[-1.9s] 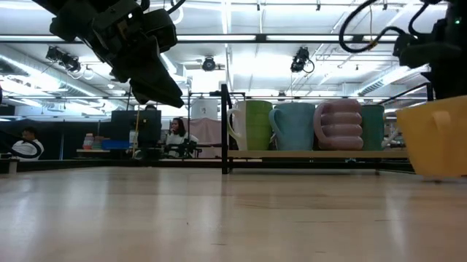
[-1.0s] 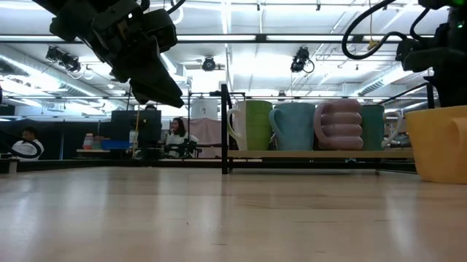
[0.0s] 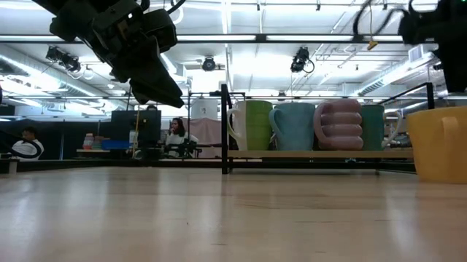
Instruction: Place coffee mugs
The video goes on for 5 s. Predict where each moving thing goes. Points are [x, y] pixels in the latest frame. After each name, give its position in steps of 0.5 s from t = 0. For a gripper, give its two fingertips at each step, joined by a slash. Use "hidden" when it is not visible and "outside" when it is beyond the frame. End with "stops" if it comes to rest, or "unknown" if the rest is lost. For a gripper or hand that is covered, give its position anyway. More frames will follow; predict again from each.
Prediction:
yellow mug: [447, 145] [447, 145] [447, 145] [447, 143] [444, 137] [433, 125] [400, 103] [391, 110] [391, 117] [388, 122] [385, 125]
robot's right gripper: [457, 97]/[465, 95] [455, 33]/[448, 46] outside/[463, 94] outside outside [453, 106]/[452, 106] [412, 90]/[410, 90] [399, 98]/[398, 98] [398, 103]/[397, 103] [396, 112]/[395, 112] [392, 113]/[390, 113]

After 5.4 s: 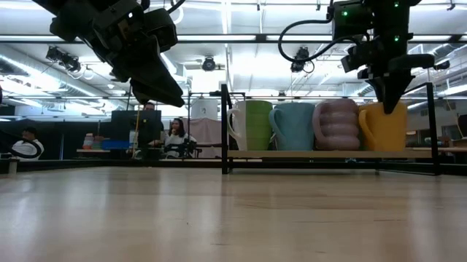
robot's left gripper: [184, 106]/[183, 98] [184, 106]/[183, 98] [184, 106]/[183, 98] [184, 106]/[183, 98] [213, 29]/[212, 17] [153, 17]/[149, 7] [121, 34]/[115, 25] [118, 54]/[112, 46] [122, 65]/[116, 58] stops
robot's right gripper: [388, 113]/[385, 113] [389, 113]/[384, 113] [370, 76]/[368, 77] [375, 20]/[374, 25] [372, 5]/[369, 12] [374, 14]/[371, 21] [379, 14]/[376, 21] [380, 16]/[378, 23] [381, 15]/[378, 22] [387, 9]/[383, 18] [382, 22]/[377, 30]

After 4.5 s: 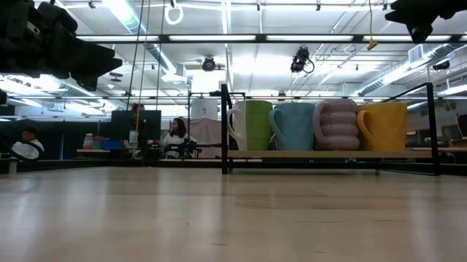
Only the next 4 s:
robot's right gripper: [387, 9]/[383, 18] [382, 22]/[377, 30] [367, 40]/[363, 47] [363, 67]/[358, 72] [362, 72]/[357, 77] stops

